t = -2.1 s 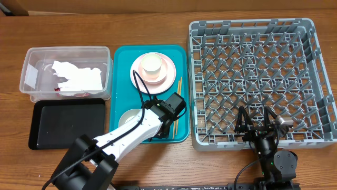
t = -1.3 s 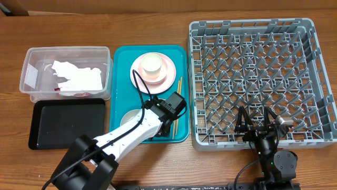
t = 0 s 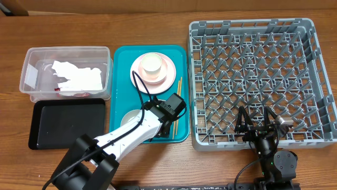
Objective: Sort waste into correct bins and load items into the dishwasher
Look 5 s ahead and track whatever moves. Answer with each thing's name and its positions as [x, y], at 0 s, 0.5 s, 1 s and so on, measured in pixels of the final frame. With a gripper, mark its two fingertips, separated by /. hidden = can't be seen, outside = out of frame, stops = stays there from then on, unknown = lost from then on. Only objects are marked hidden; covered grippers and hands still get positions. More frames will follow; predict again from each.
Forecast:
grey bowl: [136, 125] [138, 122] [117, 111] [80, 109] [65, 111] [73, 106] [77, 101] [80, 96] [83, 98] stops
white rice: hidden hidden [112, 110] [81, 113] [66, 119] [74, 121] [80, 122] [83, 121] stops
robot's left gripper: [152, 129]/[152, 129] [155, 126]/[155, 126] [138, 106]/[138, 106] [88, 97]/[88, 97] [70, 102]/[70, 102] [75, 98]/[75, 98] [79, 96]/[79, 96] stops

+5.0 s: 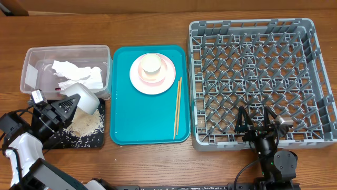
grey bowl: [83, 98] [84, 103] [91, 104] [107, 96] [132, 111] [134, 118] [132, 119] stops
robot's left gripper: [79, 96]/[79, 96] [82, 100]/[82, 100] [89, 100]/[89, 100] [118, 90]/[118, 90] [154, 114]/[154, 114] [150, 121]/[150, 121] [146, 120]/[146, 120] [142, 114]/[149, 114] [111, 84]/[139, 78] [110, 85]/[138, 79] [104, 84]/[132, 77]
robot's right gripper: [241, 108]/[265, 107] [241, 108]/[265, 107] [241, 108]/[265, 107] [241, 108]/[265, 107] [241, 108]/[265, 107] [241, 108]/[265, 107] [241, 108]/[265, 107] [241, 108]/[265, 107] [246, 105]/[271, 107] [249, 104]/[273, 106] [244, 106]/[266, 105]

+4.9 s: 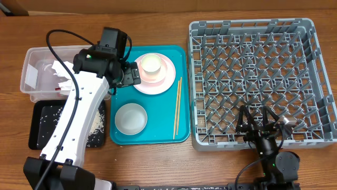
robot's left gripper: [106, 84]/[133, 77] [102, 84]/[129, 76] [66, 84]/[89, 66] [63, 89]/[83, 68] stops
robot's right gripper: [242, 106]/[264, 106] [254, 92]/[278, 91] [219, 71]/[239, 71] [155, 96]/[178, 88] [148, 101]/[173, 92] [166, 94]/[185, 95] [171, 96]/[179, 97] [169, 100]/[178, 100] [157, 104]/[181, 102] [165, 102]/[172, 101] [171, 102]/[177, 101]

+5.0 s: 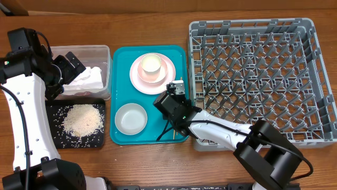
wooden chopstick: [176, 110] [176, 110] [174, 110] [174, 109] [174, 108] [174, 107] [174, 108] [168, 95] hidden [219, 75] [215, 82]
pink plate: [153, 73] [153, 73] [153, 73] [153, 73] [153, 73] [153, 73] [153, 73] [143, 72] stops
small pink bowl: [153, 70] [153, 70] [153, 70] [153, 70] [153, 70] [153, 70] [153, 70] [143, 68] stops
cream cup: [151, 64] [151, 64] [151, 64] [151, 64] [151, 64] [151, 64] [151, 64] [141, 62] stops
robot's right gripper: [171, 102]/[177, 101] [174, 102]/[178, 102] [174, 104]/[178, 105] [176, 104]/[176, 104] [175, 103]/[176, 103] [174, 102]/[177, 102] [176, 102]/[176, 102] [169, 90]/[169, 90] [193, 71]/[193, 71] [220, 71]/[220, 71] [216, 76]/[219, 75]

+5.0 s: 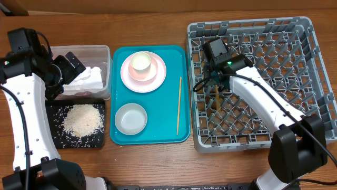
wooden chopstick: [179, 106] [179, 106] [179, 106] [179, 106] [178, 106] [177, 106] [176, 106] [175, 105] [177, 99] [205, 81] [223, 78]
robot's right gripper: [216, 76]/[219, 75] [200, 80]/[204, 80] [186, 82]/[191, 82] [165, 92]/[171, 92] [172, 98]/[180, 97] [174, 99]/[181, 100] [174, 101]/[178, 102] [176, 101]/[176, 101] [174, 95]/[174, 95] [205, 76]/[205, 76] [226, 70]/[226, 70]

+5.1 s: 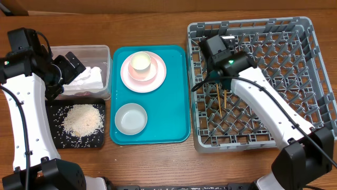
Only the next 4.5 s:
wooden chopstick: [225, 78] [221, 84] [217, 85] [215, 88] [219, 94] stops
robot's right gripper: [225, 70]/[225, 70] [220, 76]/[221, 76] [218, 77]/[218, 77] [216, 79]/[220, 78] [188, 78]/[195, 79] [185, 82]/[193, 82] [183, 24]/[195, 21] [153, 75]/[163, 71] [133, 119]/[141, 112] [130, 132]/[138, 124]

